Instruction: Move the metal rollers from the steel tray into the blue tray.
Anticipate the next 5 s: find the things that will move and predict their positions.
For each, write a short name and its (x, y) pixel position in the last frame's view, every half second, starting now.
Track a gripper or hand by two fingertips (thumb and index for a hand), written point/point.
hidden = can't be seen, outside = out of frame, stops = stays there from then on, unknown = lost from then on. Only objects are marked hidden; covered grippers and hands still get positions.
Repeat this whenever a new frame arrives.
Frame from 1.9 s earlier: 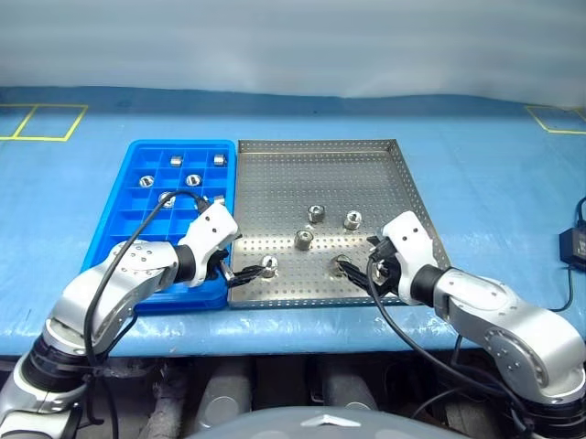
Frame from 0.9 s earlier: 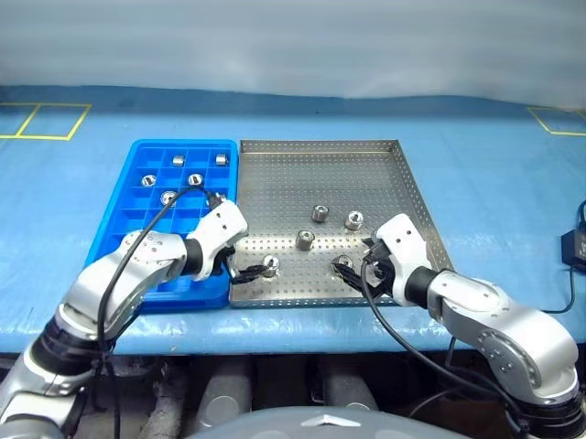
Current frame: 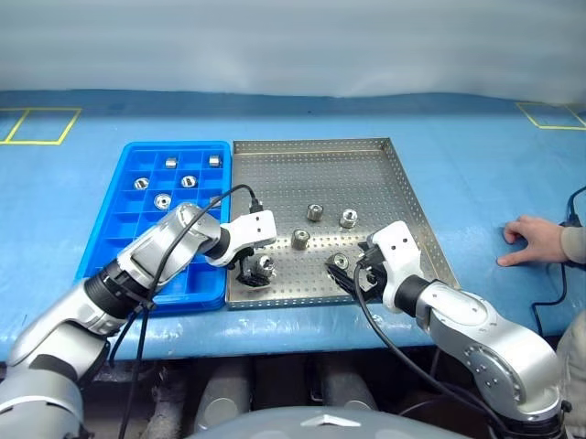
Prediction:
metal roller: (266, 265) (263, 268) (183, 194) (156, 201) hidden (136, 221) (125, 228) (133, 224) (141, 219) hidden (144, 216)
metal roller: (300, 239) (296, 238) (303, 238) (309, 240) (311, 241) (306, 238) (288, 235) (248, 223) (209, 212) (177, 221) hidden
metal roller: (315, 212) (309, 211) (318, 212) (327, 214) (330, 214) (321, 213) (310, 211) (317, 212) (323, 213) (330, 214) (331, 213)
metal roller: (348, 218) (343, 216) (353, 219) (361, 221) (364, 222) (355, 220) (345, 216) (352, 218) (359, 221) (366, 222) (366, 223)
metal roller: (376, 270) (374, 267) hidden hidden (397, 272) hidden hidden hidden hidden hidden (396, 272)
left gripper: (269, 282)/(264, 251) (264, 277)/(262, 259) (192, 195)/(173, 191) (166, 201)/(146, 199) (159, 199)/(117, 196) (279, 189)/(240, 168) (308, 235)/(279, 217) (264, 225)/(239, 212) (221, 215)/(199, 207) (186, 222)/(165, 218) (211, 202)/(179, 194)
right gripper: (326, 264)/(358, 244) (325, 263)/(358, 242) (299, 254)/(329, 230) (281, 261)/(309, 230) (275, 264)/(301, 230) (303, 255)/(335, 230) (315, 256)/(349, 235) (295, 255)/(327, 230) (275, 255)/(305, 225) (265, 258)/(293, 226) (276, 257)/(305, 229)
human hand: (498, 262)/(508, 241) (492, 256)/(502, 235) (503, 265)/(516, 244) (514, 274)/(529, 252) (518, 276)/(534, 254) (508, 267)/(524, 246) (496, 256)/(510, 235) (505, 263)/(519, 242) (513, 269)/(528, 249) (521, 276)/(537, 256) (521, 276)/(537, 256)

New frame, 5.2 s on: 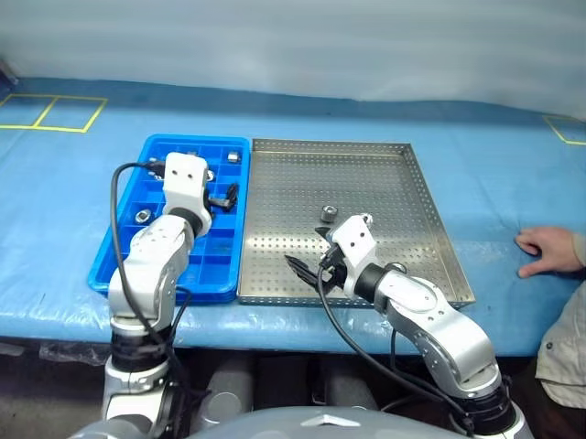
metal roller: (144, 216) (119, 229) (117, 230) (118, 230) (119, 228) (140, 218) (163, 207) (159, 209) (132, 223) (130, 224) (141, 220)
metal roller: hidden (141, 261) (144, 257) (142, 253) (138, 255) hidden (180, 232) (175, 235) (151, 247) (150, 249) (160, 243)
metal roller: (329, 213) (308, 210) (307, 210) (309, 211) (276, 205) (173, 194) (134, 247) hidden (107, 286) (105, 288) (115, 281)
metal roller: (364, 222) (342, 215) (342, 215) (342, 215) (344, 216) (360, 220) (379, 227) (375, 226) (351, 219) (351, 218) (316, 206)
metal roller: (396, 272) hidden hidden hidden hidden hidden (411, 280) (412, 281) hidden hidden hidden
left gripper: (235, 184)/(197, 172) (311, 178)/(277, 166) (328, 198)/(296, 189) (319, 209)/(299, 203) (286, 204)/(267, 199) (185, 191)/(164, 190) (145, 236)/(118, 239) (180, 223)/(128, 223) (295, 227)/(258, 209) (325, 263)/(292, 237) (291, 250)/(254, 232)
right gripper: (285, 255)/(315, 229) (314, 252)/(350, 232) (309, 250)/(344, 229) (308, 249)/(344, 229) (296, 245)/(331, 223) (262, 252)/(291, 219) (246, 265)/(268, 227) (268, 254)/(295, 224) (323, 216)/(358, 205) (334, 217)/(368, 211) (306, 208)/(329, 202)

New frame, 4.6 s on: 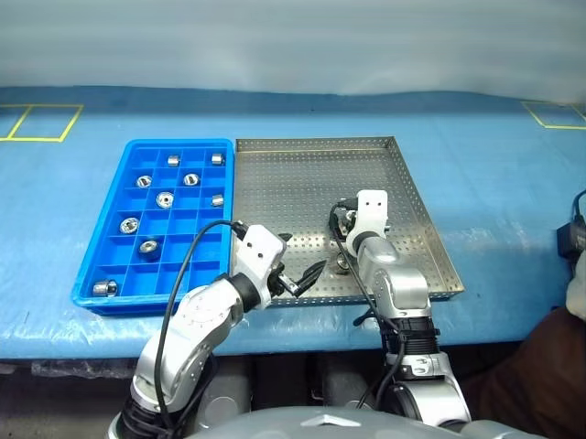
metal roller: (129, 225) (144, 219) (158, 212) (180, 203) (197, 196) (172, 208) (123, 229) (119, 231) (120, 230) (128, 226) (151, 215)
metal roller: (149, 249) (162, 242) (175, 234) (194, 227) (210, 221) (187, 232) (144, 253) (140, 254) (140, 253) (148, 250) (167, 239)
metal roller: (105, 288) (117, 279) (129, 270) hidden hidden hidden (99, 293) (96, 295) (97, 295) (103, 289) (122, 273)
metal roller: (351, 218) (308, 203) (264, 189) (244, 194) (245, 204) (222, 211) (179, 225) (176, 228) (177, 228) (183, 225) (203, 218)
metal roller: (343, 262) hidden hidden (378, 279) (390, 287) (372, 280) (337, 265) (335, 262) (334, 258) (311, 239) (264, 219)
metal roller: hidden hidden (413, 285) (426, 294) (439, 305) (419, 294) (383, 272) hidden hidden hidden hidden
left gripper: (326, 261)/(292, 235) (282, 247)/(245, 231) (238, 234)/(197, 227) (215, 231)/(171, 231) (219, 232)/(175, 230) (256, 234)/(216, 223) (307, 265)/(274, 239) (316, 298)/(288, 264) (315, 293)/(285, 260) (295, 269)/(261, 243) (260, 253)/(219, 236)
right gripper: (338, 218)/(365, 213) (297, 206)/(320, 199) (257, 194)/(274, 185) (237, 200)/(252, 190) (236, 209)/(254, 196) (269, 206)/(296, 192) (318, 218)/(352, 206) (317, 246)/(350, 234) (316, 258)/(344, 247) (303, 243)/(321, 234) (255, 224)/(272, 213)
human hand: outside outside outside outside outside outside (563, 287)/(551, 268) (555, 281)/(545, 262) (555, 281)/(545, 262) (565, 290)/(555, 271) (579, 304)/(568, 284)

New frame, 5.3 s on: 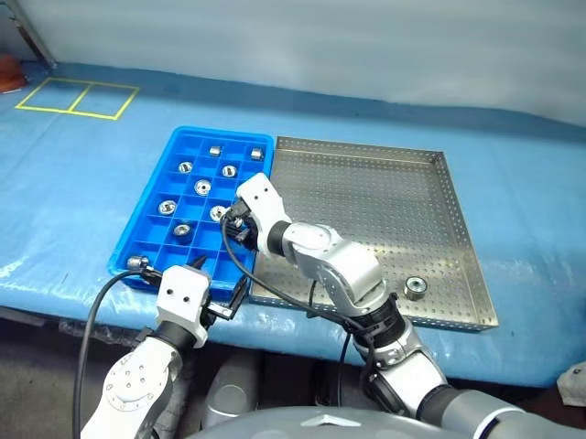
metal roller: (168, 208) (172, 206) (153, 216) (133, 225) (118, 233) (126, 228) (159, 213) (192, 198) (201, 195) stops
metal roller: (182, 232) (187, 230) (169, 239) (152, 248) (139, 256) (145, 251) (175, 237) (205, 223) (213, 219) stops
metal roller: (138, 262) (144, 261) (126, 274) (109, 287) (96, 297) (102, 292) (131, 270) (162, 249) (170, 244) stops
metal roller: (218, 213) (221, 210) (203, 217) (186, 223) (173, 229) (180, 226) hidden hidden (246, 205) (245, 204) (209, 206)
metal roller: (237, 224) (243, 244) (228, 249) (214, 253) (202, 257) (208, 255) hidden hidden hidden hidden hidden
metal roller: (415, 288) (420, 290) (404, 281) (387, 273) (363, 258) (311, 219) (259, 228) (228, 249) (227, 258) stops
left gripper: (247, 275)/(205, 256) (272, 268)/(233, 242) (290, 273)/(254, 243) (307, 277)/(276, 244) (322, 281)/(293, 245) (302, 265)/(269, 237) (266, 265)/(226, 245) (245, 277)/(202, 259) (252, 279)/(211, 259) (255, 277)/(214, 257) (257, 273)/(218, 254)
right gripper: (229, 229)/(245, 218) (250, 234)/(277, 213) (289, 243)/(316, 228) (327, 252)/(355, 243) (349, 255)/(374, 252) (301, 220)/(321, 212) (247, 229)/(268, 218) (212, 248)/(236, 233) (212, 252)/(240, 229) stops
human hand: outside outside outside outside (552, 276)/(538, 258) (561, 288)/(548, 268) (535, 277)/(521, 256) (445, 242)/(436, 222) (244, 203)/(244, 187) (247, 205)/(241, 193) (210, 218)/(204, 196)

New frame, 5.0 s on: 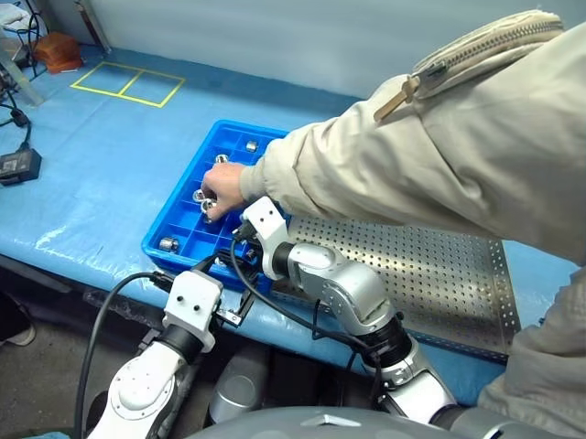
metal roller: (200, 196) (200, 196) (199, 196) (199, 196) (199, 197) (198, 197) (196, 197) (191, 198) (182, 201) (171, 206) (160, 211)
metal roller: (211, 219) (211, 219) (284, 176) (331, 148) hidden (353, 252) (353, 252) (352, 253) (345, 251) (334, 249) (321, 244)
metal roller: (168, 244) (168, 245) (168, 245) (167, 245) (167, 245) (166, 246) (165, 247) (161, 249) (152, 253) (142, 260) (132, 267)
metal roller: (209, 206) (210, 214) (287, 161) (339, 126) hidden (361, 252) hidden (412, 273) (405, 272) hidden hidden
metal roller: hidden hidden hidden hidden hidden hidden hidden (257, 242) (251, 242) (243, 244) (234, 246)
metal roller: (224, 259) (224, 260) (224, 260) (223, 261) (223, 261) (222, 261) (221, 261) (218, 262) hidden hidden (191, 272)
left gripper: (257, 273)/(218, 254) (259, 271)/(221, 252) (260, 271)/(223, 251) (262, 271)/(224, 250) (263, 271)/(224, 250) (264, 270)/(226, 249) (266, 269)/(229, 247) (268, 270)/(231, 245) (269, 271)/(233, 243) (278, 281)/(241, 255) (285, 287)/(247, 261)
right gripper: (215, 253)/(242, 230) (216, 253)/(243, 230) (217, 253)/(243, 230) (217, 253)/(244, 230) (218, 252)/(244, 230) (219, 252)/(245, 229) (221, 252)/(246, 228) (223, 250)/(248, 226) (225, 248)/(250, 225) (273, 222)/(300, 204) (304, 216)/(333, 203)
human hand: (210, 218)/(204, 196) (211, 224)/(207, 203) (286, 177)/(284, 151) (338, 145)/(335, 113) outside (359, 264)/(343, 242) outside (433, 299)/(423, 253) (538, 293)/(533, 265) (511, 273)/(521, 244) (490, 257)/(508, 226)

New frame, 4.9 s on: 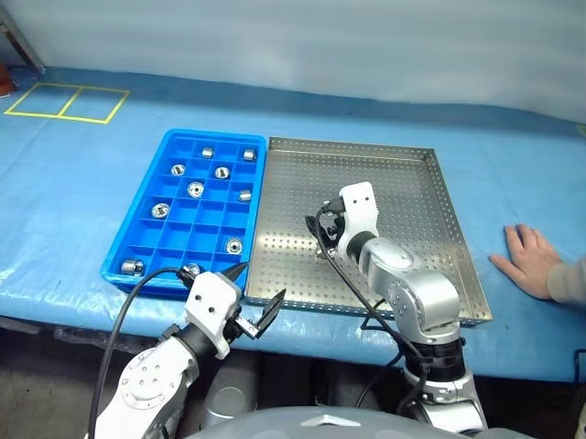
metal roller: (160, 210) (157, 211) (155, 212) (196, 197) hidden (250, 184) (244, 185) (224, 190) (193, 202) (159, 215) (132, 226)
metal roller: (324, 249) (309, 227) (293, 205) (239, 199) (232, 207) (241, 204) (246, 214) (230, 220) (202, 231) (173, 244) (149, 255)
metal roller: (133, 267) (130, 268) (127, 270) (165, 248) (205, 228) (214, 224) (208, 226) (191, 234) (163, 252) (132, 271) (108, 287)
metal roller: hidden hidden hidden (425, 283) (456, 307) (465, 315) (460, 310) (444, 295) (417, 279) (388, 262) (363, 248)
metal roller: (234, 246) (232, 246) (230, 247) (261, 241) hidden hidden hidden (280, 239) (258, 243) (231, 249) (210, 253)
metal roller: (191, 272) hidden hidden (226, 257) (253, 250) (262, 248) (257, 249) (241, 252) (216, 263) (190, 275) (169, 284)
left gripper: (286, 289)/(248, 262) (280, 278)/(240, 254) (275, 268)/(233, 246) (239, 256)/(190, 243) (238, 255)/(190, 245) (246, 253)/(199, 241) (249, 252)/(203, 240) (262, 250)/(219, 231) (275, 253)/(236, 231) (288, 258)/(251, 233) (298, 262)/(262, 234)
right gripper: (306, 217)/(336, 203) (295, 214)/(319, 202) (284, 211)/(302, 200) (231, 207)/(248, 194) (225, 213)/(241, 200) (234, 211)/(251, 198) (231, 218)/(256, 198) (277, 193)/(305, 177) (308, 205)/(335, 194) (333, 228)/(358, 222) (353, 247)/(375, 244)
human hand: (491, 257)/(508, 227) (488, 255)/(505, 225) (485, 253)/(502, 222) (528, 291)/(550, 261) outside outside (579, 346)/(584, 329) (560, 322)/(581, 296) (525, 291)/(546, 263) (487, 260)/(504, 231) (457, 236)/(470, 206)

